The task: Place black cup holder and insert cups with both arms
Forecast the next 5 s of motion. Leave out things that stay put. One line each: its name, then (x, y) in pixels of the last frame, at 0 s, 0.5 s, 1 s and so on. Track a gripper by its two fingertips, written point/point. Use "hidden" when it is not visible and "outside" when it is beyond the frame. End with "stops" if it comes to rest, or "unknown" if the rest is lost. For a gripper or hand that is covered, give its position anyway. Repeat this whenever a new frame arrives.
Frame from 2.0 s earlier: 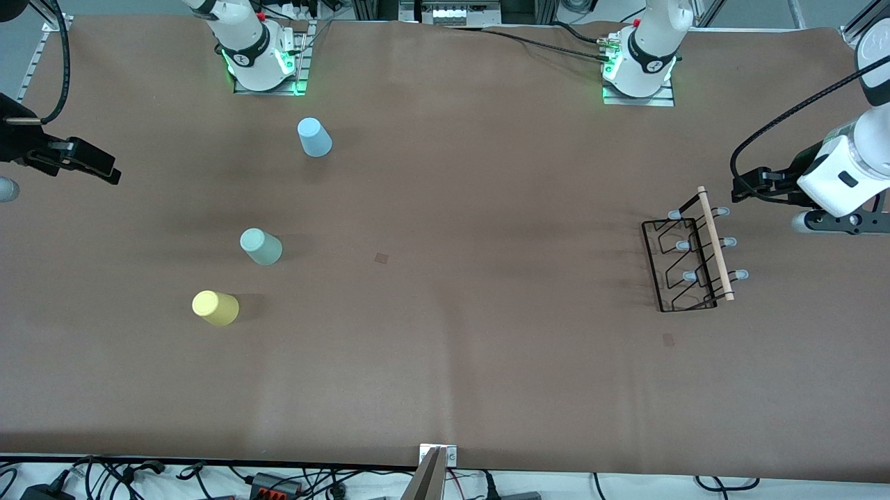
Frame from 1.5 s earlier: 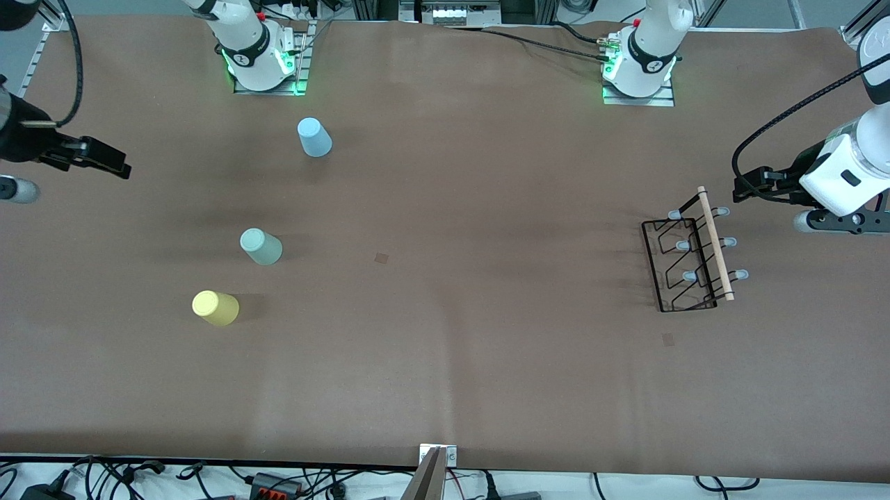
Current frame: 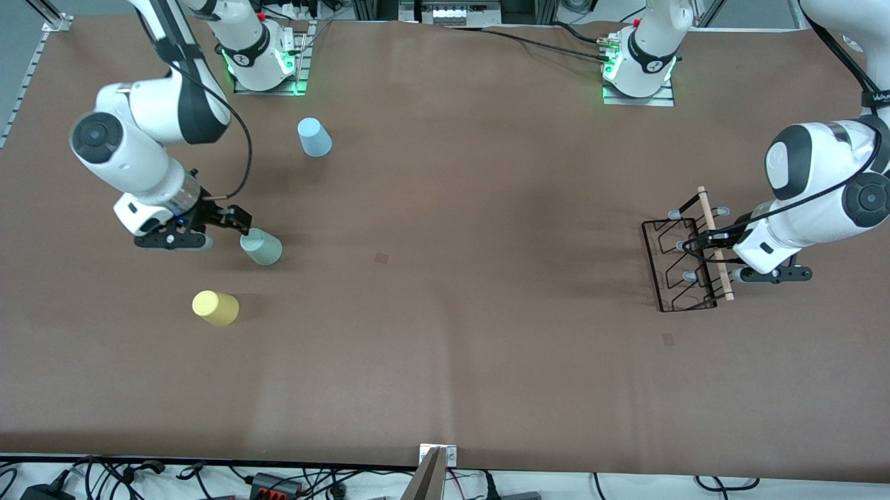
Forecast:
black wire cup holder with wooden handle: (691, 256) (690, 255) (676, 248) (581, 235) (482, 229) (453, 224) stops
pale green cup: (261, 246) (261, 246) (261, 246) (261, 246) (261, 246) (261, 246) (261, 246) (262, 247) (263, 247) (276, 238) (355, 187)
robot's left gripper: (700, 246)/(728, 245) (708, 246)/(715, 246) (700, 241)/(707, 242) (590, 211)/(598, 213) (471, 201)/(478, 201) (447, 201)/(453, 201) (450, 205)/(457, 206) (439, 206)/(469, 208) (493, 206)/(539, 210) (643, 226)/(696, 229) (736, 215)/(793, 217)
robot's right gripper: (204, 232)/(245, 233) (217, 240)/(256, 240) (217, 240)/(255, 240) (226, 239)/(263, 241) (234, 237)/(270, 239) (235, 238)/(270, 241) (237, 241)/(272, 244) (237, 241)/(271, 244) (244, 243)/(268, 245) (255, 231)/(279, 236) (339, 174)/(363, 184)

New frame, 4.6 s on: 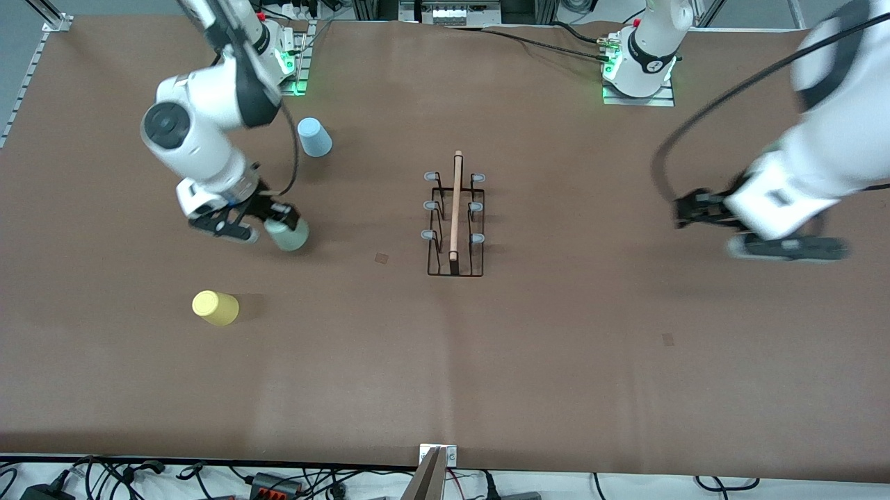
pale green cup: (286, 231) (376, 174) (414, 158) (424, 170) (431, 183) stops
robot's left gripper: (682, 223)/(738, 226) (736, 206)/(793, 208) (733, 171)/(790, 177) stops
robot's right gripper: (270, 220)/(294, 226) (360, 161)/(383, 171) (399, 142)/(422, 153) (411, 159)/(434, 169) (415, 163)/(440, 174) (403, 171)/(436, 186) (313, 212)/(351, 225) (200, 253)/(241, 258) (169, 274)/(208, 279) (177, 293)/(215, 293) (180, 299)/(218, 298)

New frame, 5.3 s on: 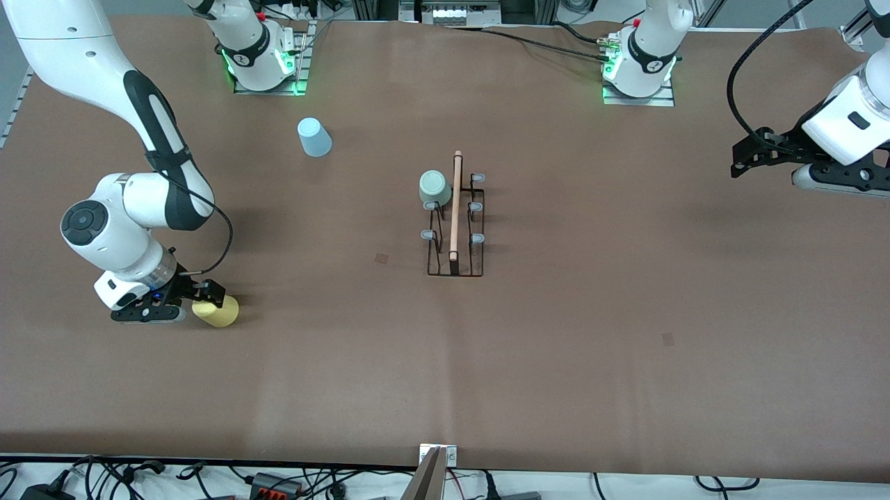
yellow cup: (216, 307) (216, 307) (215, 309) (235, 303) (306, 275) (384, 243) (407, 240) (427, 238) stops
robot's right gripper: (180, 306)/(218, 305) (187, 309)/(225, 308) (193, 310)/(224, 309) (197, 313)/(225, 312) (294, 268)/(321, 275) (371, 227)/(397, 238) (400, 226)/(425, 237) (410, 229)/(436, 240) (411, 228)/(443, 241) (365, 233)/(406, 248) (195, 212)/(243, 229)

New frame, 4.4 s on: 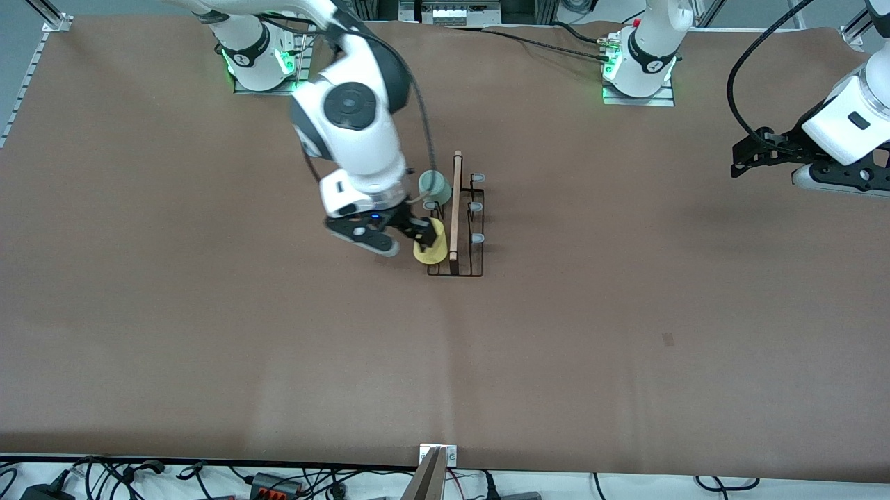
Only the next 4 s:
robot's right gripper: (382, 233)/(421, 249) (227, 218)/(274, 235) (19, 182)/(75, 198) outside/(50, 158) (28, 161)/(82, 173) (39, 175)/(95, 184) (33, 173)/(91, 178) stops

